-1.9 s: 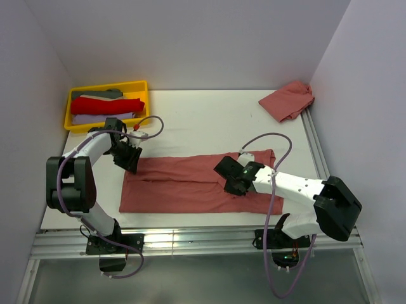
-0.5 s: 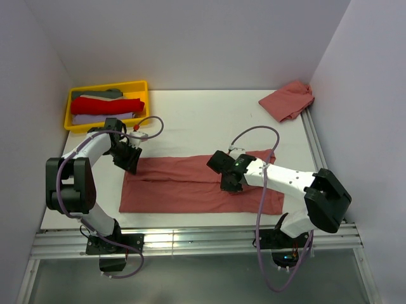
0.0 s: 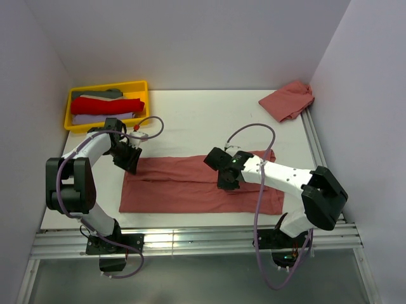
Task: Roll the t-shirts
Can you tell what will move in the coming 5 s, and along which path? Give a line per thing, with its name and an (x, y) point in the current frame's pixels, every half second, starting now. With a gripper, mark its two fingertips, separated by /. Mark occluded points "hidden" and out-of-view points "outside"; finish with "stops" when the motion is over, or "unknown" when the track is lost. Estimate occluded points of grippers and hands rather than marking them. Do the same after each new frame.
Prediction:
long folded salmon t-shirt: (204, 183) (204, 183) (204, 183) (204, 183) (204, 183) (204, 183) (204, 183) (204, 183) (204, 183) (208, 182) (212, 180)
robot's left gripper: (131, 171)/(135, 174) (131, 171)/(135, 174) (131, 171)/(135, 174) (131, 172)/(136, 174) (131, 172)/(136, 174) (131, 172)/(136, 174) (131, 172)/(136, 174) (131, 172)/(135, 175) (129, 169)/(134, 171) (127, 158)/(133, 161) (127, 159)/(133, 161)
robot's right gripper: (225, 188)/(225, 188) (222, 189)/(222, 189) (227, 188)/(237, 190) (259, 193)/(266, 198) (260, 186)/(267, 192) (263, 190)/(263, 190) (266, 190)/(266, 190) (269, 196)/(271, 197) (266, 188)/(275, 194) (270, 168)/(283, 177) (264, 175)/(274, 181)

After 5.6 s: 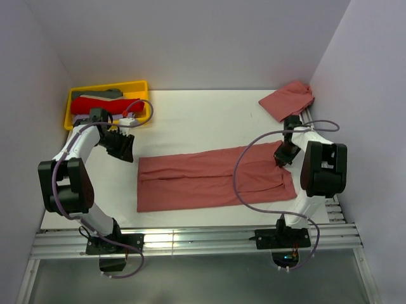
long folded salmon t-shirt: (218, 177) (224, 175) (230, 173) stops
robot's left gripper: (127, 159)/(133, 161) (133, 155)/(139, 157) (147, 160)/(153, 161) (154, 166)/(159, 167) (155, 164)/(157, 164) (155, 164)/(157, 164) (156, 162)/(156, 162) (156, 161)/(157, 161) (154, 155)/(160, 156) (148, 149)/(154, 149) (151, 151)/(157, 150)
robot's right gripper: (279, 167)/(279, 167) (287, 160)/(294, 166) (241, 154)/(249, 158) (181, 158)/(189, 160) (158, 171)/(166, 171) (157, 174)/(161, 173) (157, 179)/(157, 179) (157, 186)/(159, 186) (154, 180)/(157, 179) (151, 176)/(155, 175) (156, 177)/(158, 176)

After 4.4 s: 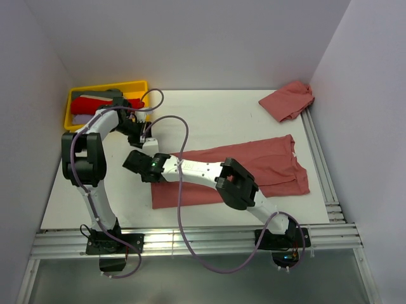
robot's left gripper: (149, 150)/(155, 150) (150, 150)/(156, 149) (152, 157)/(158, 156) (153, 162)/(158, 161) (152, 161)/(156, 160) (154, 161)/(155, 161) (154, 160)/(155, 160) (154, 160)/(154, 160) (150, 159)/(154, 158) (145, 160)/(150, 159) (150, 163)/(155, 161)
robot's right gripper: (149, 176)/(153, 175) (155, 176)/(158, 176) (158, 179)/(160, 178) (159, 178)/(159, 178) (159, 178)/(159, 178) (159, 178)/(159, 178) (157, 179)/(157, 179) (152, 178)/(152, 178) (153, 182)/(158, 182) (152, 179)/(158, 179) (150, 195)/(156, 195)

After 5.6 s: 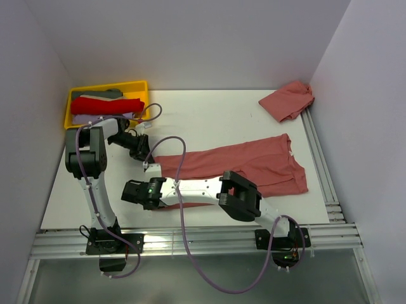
robot's left gripper: (153, 162)/(155, 162) (153, 163)/(154, 162) (156, 163)/(156, 163) (156, 163)/(156, 163) (156, 163)/(156, 163) (156, 159)/(156, 159) (159, 151)/(159, 151) (169, 151)/(169, 151) (175, 151)/(175, 151) (173, 144)/(182, 146) (168, 150)/(173, 151)
robot's right gripper: (152, 203)/(158, 203) (152, 208)/(158, 207) (153, 207)/(159, 206) (151, 209)/(157, 207) (156, 208)/(156, 208) (157, 196)/(157, 196) (164, 193)/(164, 193) (173, 193)/(173, 193) (183, 197)/(183, 197) (184, 197)/(184, 197) (189, 199)/(189, 199)

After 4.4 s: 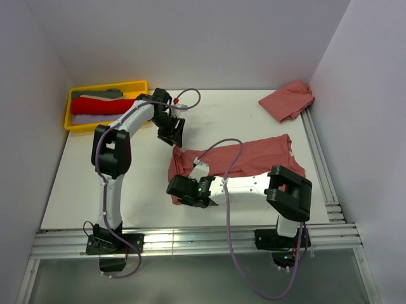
robot's left gripper: (174, 145)/(182, 147) (168, 148)/(173, 149) (168, 155)/(172, 155) (170, 155)/(174, 156) (172, 152)/(176, 153) (172, 151)/(176, 152) (173, 149)/(177, 150) (170, 141)/(175, 141) (167, 142)/(171, 142) (175, 145)/(177, 145) (174, 152)/(175, 152)
robot's right gripper: (183, 197)/(183, 197) (189, 199)/(189, 199) (185, 195)/(192, 198) (184, 161)/(193, 164) (172, 156)/(184, 158) (168, 154)/(180, 155) (170, 156)/(180, 156) (174, 158)/(174, 158) (168, 156)/(168, 156) stops

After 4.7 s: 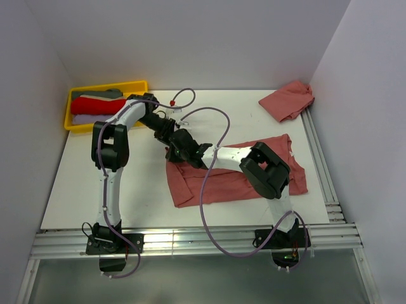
robot's left gripper: (176, 148)/(177, 148) (172, 155)/(173, 155) (170, 152)/(172, 153) (168, 147)/(171, 148) (164, 156)/(169, 156) (170, 159)/(175, 159) (171, 159)/(175, 158) (172, 158)/(175, 158) (173, 158)/(173, 158) (172, 158)/(174, 157) (169, 155)/(175, 155)
robot's right gripper: (168, 156)/(168, 156) (171, 157)/(171, 157) (174, 156)/(174, 156) (179, 158)/(181, 158) (180, 156)/(190, 158) (185, 164)/(196, 167) (181, 193)/(193, 195) (188, 196)/(189, 196) (184, 204)/(184, 204) (190, 205)/(190, 205) (195, 202)/(202, 203)

